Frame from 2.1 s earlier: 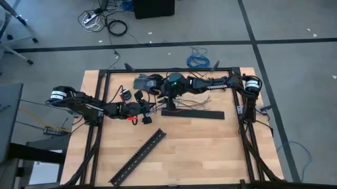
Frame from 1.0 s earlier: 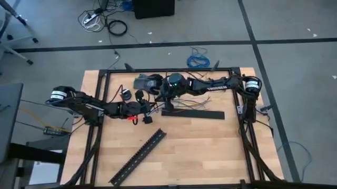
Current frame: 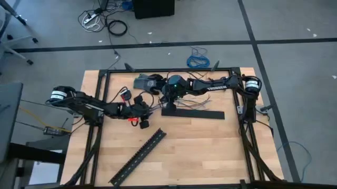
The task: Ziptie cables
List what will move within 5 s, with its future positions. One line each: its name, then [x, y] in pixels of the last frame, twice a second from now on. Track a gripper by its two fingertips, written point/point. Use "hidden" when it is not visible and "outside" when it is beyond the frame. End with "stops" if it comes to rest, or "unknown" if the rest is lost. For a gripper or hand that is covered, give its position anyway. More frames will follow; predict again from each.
black zip tie: [161, 102] [161, 102] [161, 101] [165, 100] [170, 99] [175, 99] [180, 99] [180, 99] [180, 98] [179, 97] [177, 96]
left gripper: [151, 109]/[151, 110] [150, 109]/[150, 111] [149, 110]/[149, 111] [150, 110]/[150, 111] [150, 110]/[150, 111] [149, 109]/[149, 111] [149, 109]/[149, 111] [157, 106]/[159, 113] [171, 97]/[174, 105] [176, 95]/[178, 101] [176, 94]/[178, 99]
right gripper: [160, 99]/[160, 100] [160, 98]/[160, 100] [160, 98]/[161, 99] [164, 97]/[165, 98] [170, 95]/[171, 96] [176, 95]/[177, 96] [182, 96]/[182, 97] [180, 96]/[181, 97] [178, 95]/[179, 96] [177, 94]/[178, 95] [176, 93]/[176, 94]

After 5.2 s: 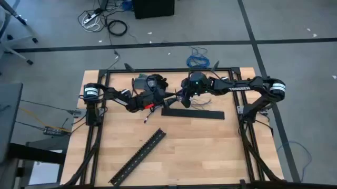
black zip tie: [177, 96] [176, 96] [176, 96] [176, 96] [175, 95] [175, 94] [176, 92] [176, 90] [177, 87] [178, 85] [178, 83]
right gripper: [176, 93]/[176, 94] [175, 93]/[175, 94] [175, 93]/[175, 94] [174, 92]/[174, 93] [174, 91]/[174, 92] [174, 90]/[174, 91] [174, 87]/[174, 88] [175, 83]/[175, 84] [177, 78]/[177, 79] [179, 74]/[179, 75] [181, 70]/[181, 71]

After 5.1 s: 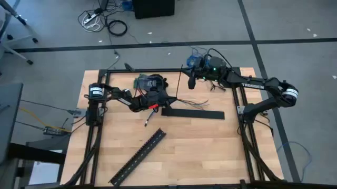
black zip tie: [179, 83] [179, 85] [181, 91] [182, 96] [181, 94] [180, 89] stops
left gripper: [177, 98]/[177, 99] [178, 98]/[178, 100] [178, 98]/[178, 101] [177, 99]/[178, 104] [175, 99]/[176, 105] [172, 95]/[174, 101] [165, 93]/[168, 98] [165, 93]/[167, 99] [165, 94]/[167, 99] [165, 94]/[167, 100] [162, 94]/[164, 100]
right gripper: [181, 69]/[181, 70] [181, 73]/[181, 74] [182, 82]/[182, 84] [184, 89]/[184, 90] [184, 80]/[184, 83] [191, 57]/[190, 63] [199, 59]/[197, 64] [194, 67]/[192, 72] [193, 70]/[192, 73] [193, 73]/[192, 74] [192, 74]/[191, 75]

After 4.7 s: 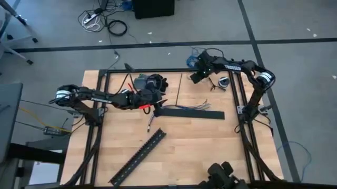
black zip tie: [195, 76] [189, 78] [181, 94] [173, 101] [165, 107] [156, 113] [156, 112] [157, 112] [156, 110] [154, 108] [152, 105]
left gripper: [165, 94]/[167, 100] [160, 93]/[161, 100] [148, 112]/[150, 118] [149, 111]/[150, 116] [150, 111]/[151, 114] [151, 110]/[151, 112] [152, 110]/[152, 112] [153, 111]/[153, 112] [153, 112]/[153, 113] [153, 113]/[153, 114] [152, 115]/[152, 116]
right gripper: [192, 73]/[192, 74] [191, 75]/[191, 76] [186, 92]/[186, 93] [177, 97]/[177, 99] [168, 103]/[168, 104] [158, 109]/[158, 110] [158, 108]/[158, 109] [159, 108]/[159, 109] [158, 105]/[158, 108] [156, 99]/[157, 106] [154, 92]/[155, 103]

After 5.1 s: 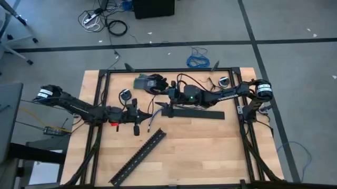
black zip tie: [152, 105] [152, 105] [152, 106] [152, 106] [152, 106] [152, 106] [152, 106] [151, 104] [151, 101] [152, 99] [154, 97]
left gripper: [152, 115]/[152, 116] [153, 116]/[153, 117] [153, 116]/[153, 117] [153, 116]/[153, 117] [153, 116]/[153, 117] [153, 116]/[153, 117] [153, 116]/[153, 117] [152, 114]/[152, 115] [153, 109]/[154, 110] [156, 105]/[156, 106] [158, 100]/[158, 102]
right gripper: [154, 90]/[155, 102] [155, 93]/[154, 101] [155, 96]/[154, 99] [154, 98]/[154, 99] [155, 96]/[155, 101] [154, 92]/[155, 101] [154, 91]/[154, 100] [155, 91]/[156, 99] [157, 91]/[156, 98] stops

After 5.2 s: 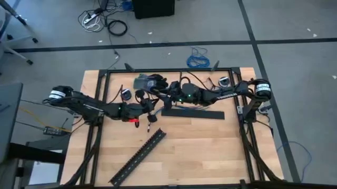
black zip tie: [154, 96] [156, 95] [159, 95] [158, 98] [157, 101] [157, 101] [156, 100] [152, 97] [148, 100] [143, 102] [140, 104]
left gripper: [158, 99]/[159, 100] [158, 100]/[160, 103] [158, 102]/[161, 106] [156, 103]/[157, 109] [157, 107]/[159, 113] [159, 107]/[159, 111] [158, 105]/[158, 106] [155, 103]/[155, 104] [151, 106]/[151, 107] [147, 109]/[147, 110] [144, 112]/[144, 113]
right gripper: [157, 90]/[156, 95] [158, 90]/[157, 93] [158, 89]/[158, 91] [158, 94]/[158, 95] [156, 98]/[156, 99] [156, 98]/[156, 99] [156, 98]/[156, 100] [157, 94]/[157, 103] [158, 96]/[157, 104] [159, 98]/[158, 106] [160, 100]/[158, 107]

